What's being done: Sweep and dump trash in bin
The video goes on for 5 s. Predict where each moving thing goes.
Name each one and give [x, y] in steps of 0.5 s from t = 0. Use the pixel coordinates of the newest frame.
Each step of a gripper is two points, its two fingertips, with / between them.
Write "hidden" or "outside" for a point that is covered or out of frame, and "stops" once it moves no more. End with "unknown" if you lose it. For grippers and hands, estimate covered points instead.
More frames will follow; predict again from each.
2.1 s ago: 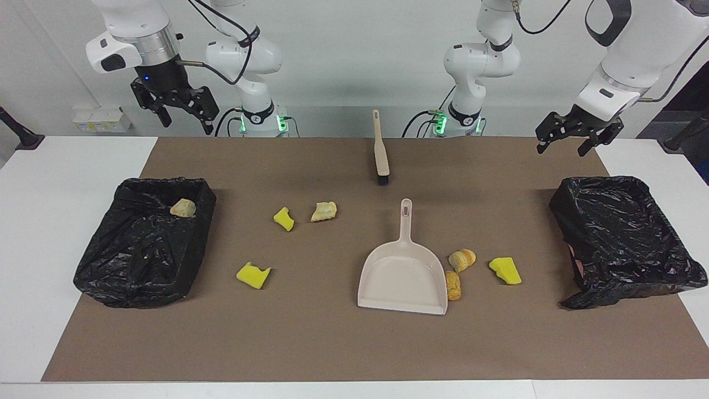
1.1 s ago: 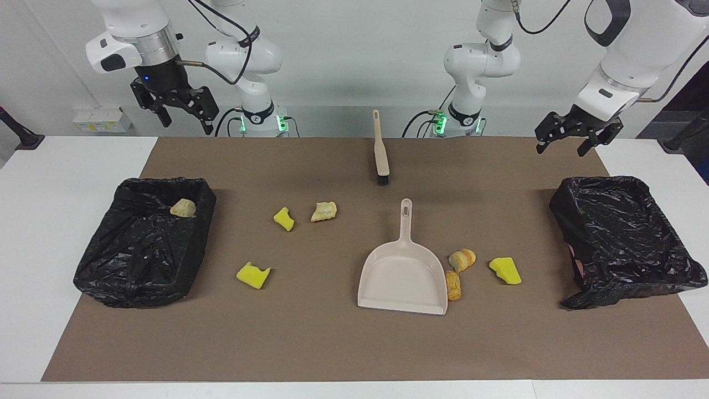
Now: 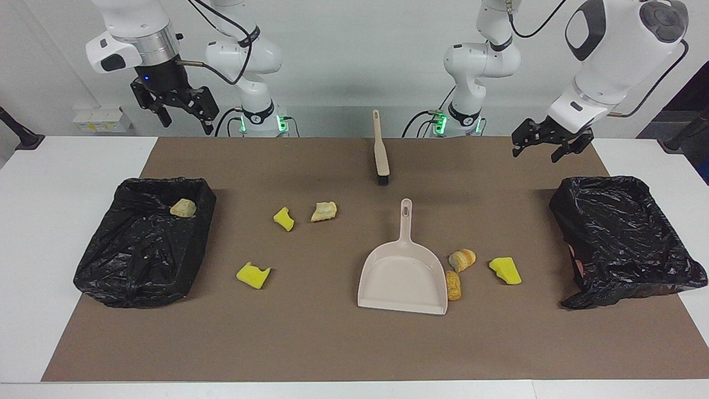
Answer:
beige hand brush: [381, 154] [381, 154] [381, 154] [381, 154] [381, 154] [381, 154] [408, 179] [426, 192] [495, 223] [538, 244] [562, 256]
robot's left gripper: [486, 161]/[520, 166] [441, 162]/[471, 168] [389, 157]/[416, 160] [366, 136]/[391, 139] [361, 127]/[383, 129] [371, 132]/[378, 132] [388, 151]/[395, 151] [427, 167]/[434, 166] [478, 185]/[487, 184] [526, 206]/[534, 205] [552, 219]/[560, 219]
robot's right gripper: [169, 125]/[208, 132] [169, 125]/[208, 132] [169, 125]/[208, 132] [169, 125]/[208, 132] [180, 130]/[219, 137] [242, 167]/[280, 172] [318, 204]/[353, 210] [355, 213]/[389, 218] [378, 213]/[410, 218] [389, 215]/[420, 219] [392, 223]/[423, 227]

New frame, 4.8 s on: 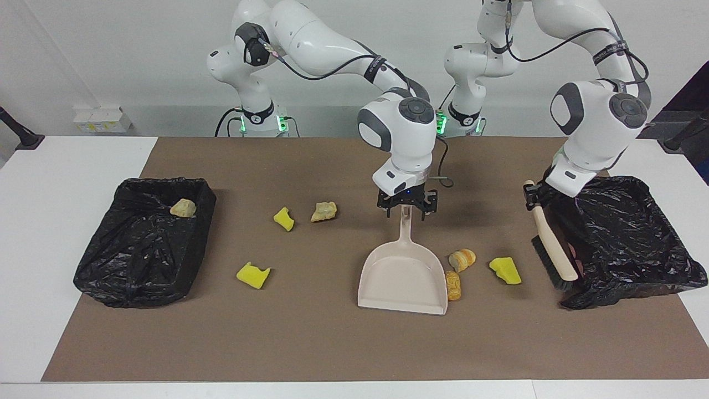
beige dustpan: [402, 274] [402, 274] [398, 275] [395, 278] [398, 282] [402, 286] [401, 284] [391, 273] [391, 266] stops
beige hand brush: [553, 249] [574, 263] [570, 265] [564, 266] [535, 268] [524, 266] [518, 264] [511, 264] [505, 262] [482, 257] [481, 255]
small croissant piece: [462, 259] [462, 259] [462, 259] [462, 259] [462, 259] [462, 259] [463, 257] [464, 255] [460, 254] [441, 250] [439, 250]
yellow sponge piece: [505, 269] [505, 269] [505, 269] [505, 269] [505, 269] [500, 268] [497, 267] [490, 266] [483, 264] [462, 257] [460, 256]
robot's left gripper: [544, 214]/[552, 213] [555, 225]/[564, 224] [552, 227]/[561, 226] [547, 228]/[555, 228] [519, 230]/[527, 230] [509, 228]/[517, 228] [506, 227]/[514, 227] [501, 226]/[510, 227] [493, 224]/[501, 225] [470, 221]/[478, 222] [470, 220]/[478, 221]
robot's right gripper: [393, 219]/[423, 223] [393, 226]/[416, 229] [397, 230]/[408, 231] [394, 233]/[405, 234] [387, 238]/[398, 237] [370, 250]/[379, 245] [358, 256]/[364, 249] [344, 266]/[346, 257] stops

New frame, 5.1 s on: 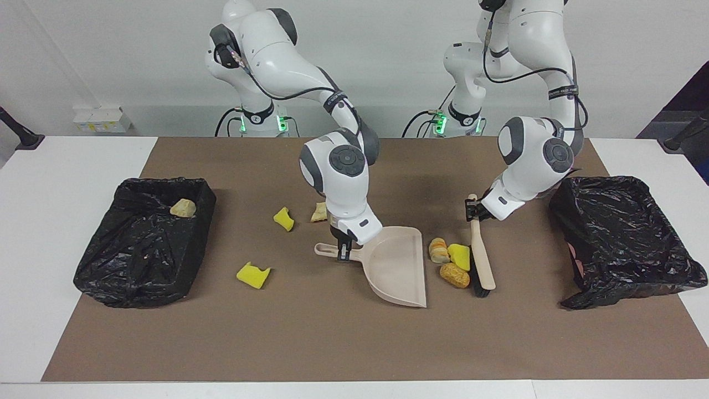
beige dustpan: [392, 263] [392, 262] [392, 262] [392, 260] [392, 253] [389, 248] [385, 246] [381, 243] [377, 247] [342, 249] [274, 236]
beige hand brush: [481, 255] [481, 253] [481, 246] [479, 246] [480, 246] [480, 246] [458, 241] [419, 232] [422, 234] [444, 233] [436, 217]
golden oblong bread roll: [454, 275] [454, 275] [454, 275] [454, 275] [454, 275] [454, 275] [431, 268] [388, 257] [371, 258] [336, 260] [262, 247]
small croissant piece: [439, 250] [439, 250] [439, 250] [439, 250] [439, 250] [439, 250] [418, 245] [380, 234] [365, 234] [336, 234] [273, 220]
yellow sponge piece: [460, 256] [460, 256] [460, 256] [460, 256] [460, 256] [460, 256] [439, 247] [401, 231] [386, 227] [358, 228] [299, 217]
robot's left gripper: [470, 220]/[478, 221] [471, 219]/[479, 219] [466, 212]/[474, 211] [463, 213]/[471, 212] [463, 214]/[471, 213] [464, 214]/[472, 213] [453, 212]/[461, 212] [412, 200]/[420, 202] [404, 198]/[412, 199] [434, 204]/[442, 203] [427, 189]/[434, 187]
robot's right gripper: [345, 261]/[346, 252] [345, 260]/[346, 251] [345, 260]/[346, 251] [345, 260]/[346, 250] [346, 257]/[346, 248] [344, 251]/[343, 242] [338, 247]/[337, 238] [335, 246]/[334, 237] [334, 247]/[333, 237] [304, 247]/[306, 237] [225, 220]/[231, 211]

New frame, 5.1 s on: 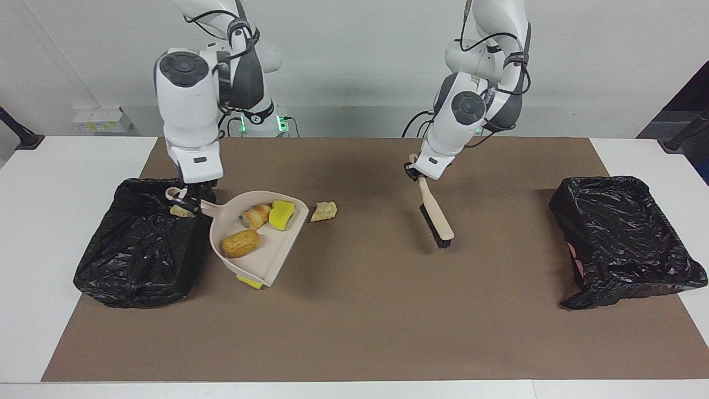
beige dustpan: [254, 233] [189, 220] [141, 207] [119, 200] [122, 203] [115, 202] [127, 206] [162, 220] [204, 237] [251, 252] [340, 272]
beige hand brush: [434, 212] [415, 188] [409, 176] stops
golden oblong bread roll: [240, 243] [173, 230] [125, 217] [107, 210] [130, 221] [151, 239] [152, 239] hidden hidden [152, 239] [152, 239]
small croissant piece: [255, 216] [195, 203] [149, 190] [128, 184] [135, 188] hidden hidden hidden hidden hidden hidden
yellow sponge piece: [281, 214] [219, 202] [173, 191] [154, 187] [163, 193] [175, 205] [174, 205] hidden hidden [174, 205] [174, 205]
robot's left gripper: [416, 181]/[423, 179] [398, 151]/[406, 150] [395, 151]/[405, 150] [408, 169]/[434, 167] [454, 191]/[484, 190] [508, 182]/[543, 184] [540, 153]/[579, 155] [546, 149]/[585, 151] stops
robot's right gripper: [196, 213]/[204, 204] [118, 198]/[127, 190] [75, 179]/[85, 171] [52, 170]/[62, 162] [55, 171]/[63, 162] [50, 170]/[59, 160] [59, 170]/[68, 161] [120, 189]/[131, 182] [208, 204]/[220, 200] [286, 205]/[298, 204] [341, 222]/[352, 224]

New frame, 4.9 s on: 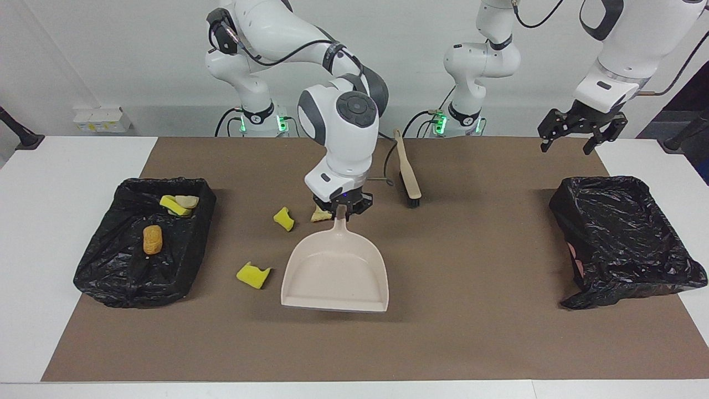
beige dustpan: [336, 269] [365, 282] [390, 281] [405, 279] stops
robot's right gripper: [335, 218]/[346, 219] [381, 234]/[392, 236] [398, 232]/[409, 233] [400, 232]/[411, 232] [395, 231]/[417, 232] [374, 221]/[409, 223] [354, 201]/[389, 205] [368, 167]/[402, 169] [384, 139]/[414, 138] [388, 144]/[414, 141] [389, 146]/[407, 143]

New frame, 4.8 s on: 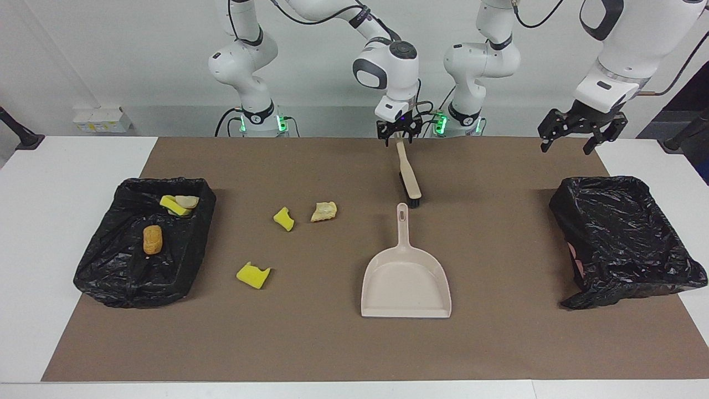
beige hand brush: [409, 175] [409, 175] [408, 175] [395, 167] [384, 162] [368, 160] [331, 189] [310, 191] [281, 192] [299, 202] [310, 209]
small yellow sponge piece: [284, 218] [284, 218] [284, 218] [284, 218] [284, 218] [284, 218] [284, 218] [284, 218] [284, 218] [307, 228] [318, 233]
robot's left gripper: [547, 149]/[587, 151] [547, 149]/[587, 151] [547, 149]/[587, 151] [547, 149]/[587, 151] [547, 149]/[587, 151] [540, 150]/[580, 152] [463, 176]/[498, 182] [410, 221]/[442, 224] [389, 226]/[420, 229] [391, 226]/[414, 228] [398, 228]/[408, 229]
robot's right gripper: [388, 145]/[411, 142] [392, 147]/[404, 145] [395, 147]/[402, 145] [386, 137]/[394, 137] [373, 129]/[381, 129] [358, 128]/[366, 129] [333, 150]/[341, 151] [289, 161]/[296, 164] [293, 156]/[299, 160] [313, 169]/[320, 172] [327, 179]/[334, 181]

